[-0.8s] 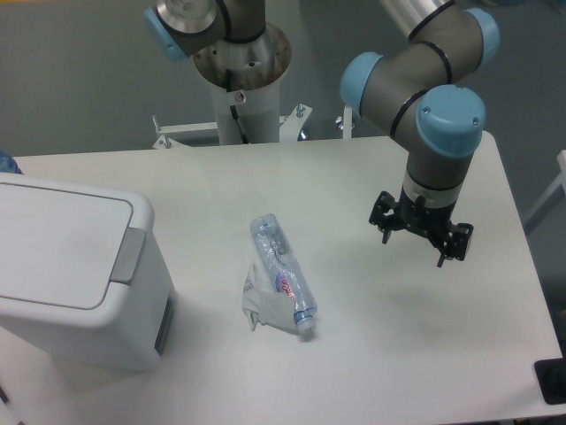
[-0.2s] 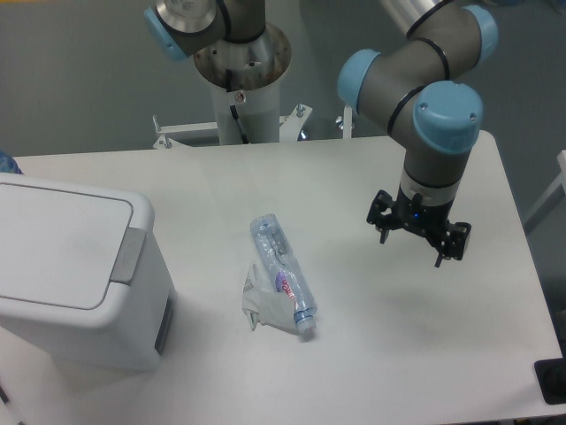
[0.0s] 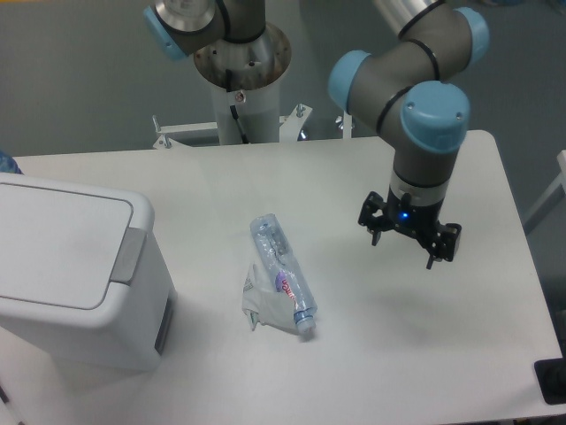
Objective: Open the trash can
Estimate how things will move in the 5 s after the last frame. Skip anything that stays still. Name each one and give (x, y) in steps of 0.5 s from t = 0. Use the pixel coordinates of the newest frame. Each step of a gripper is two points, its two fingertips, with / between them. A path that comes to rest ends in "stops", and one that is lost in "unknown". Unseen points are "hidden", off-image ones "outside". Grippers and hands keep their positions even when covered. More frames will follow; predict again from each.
white trash can lid: (58, 245) (58, 245) (58, 245) (58, 245) (58, 245) (58, 245) (58, 245) (58, 245) (58, 245) (58, 245) (38, 211)
gripper: (427, 265)/(377, 243) (405, 267)/(350, 251) (369, 277)/(308, 268) (307, 271)/(242, 258) (237, 280)/(166, 263) (208, 288)/(140, 271) (208, 284)/(142, 268) (207, 281)/(141, 266) (206, 282)/(140, 267) (204, 281)/(138, 266) (199, 280)/(133, 266)

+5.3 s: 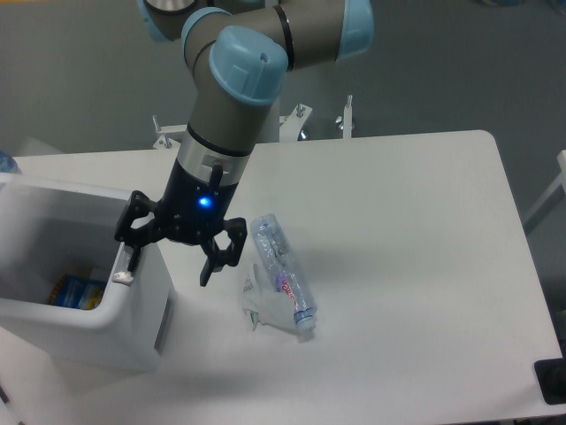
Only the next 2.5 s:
gripper: (200, 281)/(134, 268) (200, 281)/(134, 267) (245, 281)/(178, 270) (358, 279)/(297, 273) (430, 266)/(369, 260) (432, 260)/(376, 245)

